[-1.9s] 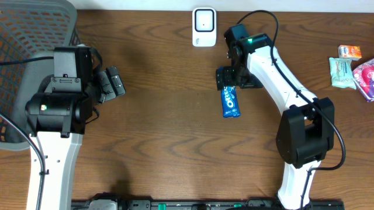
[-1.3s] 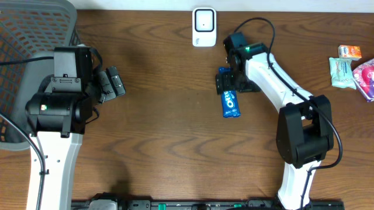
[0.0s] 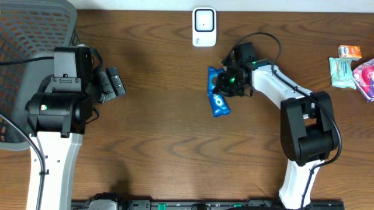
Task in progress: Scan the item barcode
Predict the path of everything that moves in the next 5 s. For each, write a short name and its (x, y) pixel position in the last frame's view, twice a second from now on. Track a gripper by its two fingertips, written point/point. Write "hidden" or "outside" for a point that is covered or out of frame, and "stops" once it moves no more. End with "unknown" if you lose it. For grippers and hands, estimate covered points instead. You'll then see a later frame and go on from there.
blue Oreo cookie pack: (218, 92) (210, 46) (205, 24) (200, 23) (200, 35) (280, 34) (338, 70) (373, 103) (373, 109) (373, 111) hidden
robot's right gripper: (213, 90)/(213, 90) (206, 40)/(206, 40) (202, 17)/(202, 17) (196, 21)/(196, 21) (196, 29)/(196, 29) (286, 26)/(286, 26) (367, 59)/(367, 59) outside outside (372, 60)/outside (315, 71)/(338, 91)

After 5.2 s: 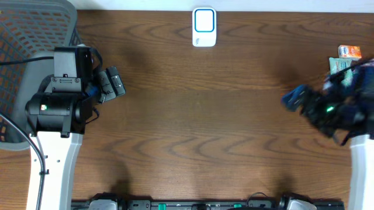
robot's right gripper: (284, 97)/(308, 115) (261, 133)/(285, 153) (259, 127)/(284, 140) (250, 121)/(278, 112) (261, 117)/(292, 110) (270, 118)/(302, 116) (271, 119)/(303, 118) stops

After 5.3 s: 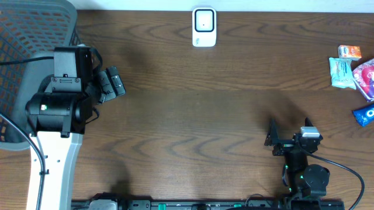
robot's left gripper: (82, 87)/(115, 77) (81, 93)/(114, 82) (87, 106)/(122, 105) (89, 117)/(122, 116) (91, 116)/(123, 114) (95, 120)/(125, 117) stops

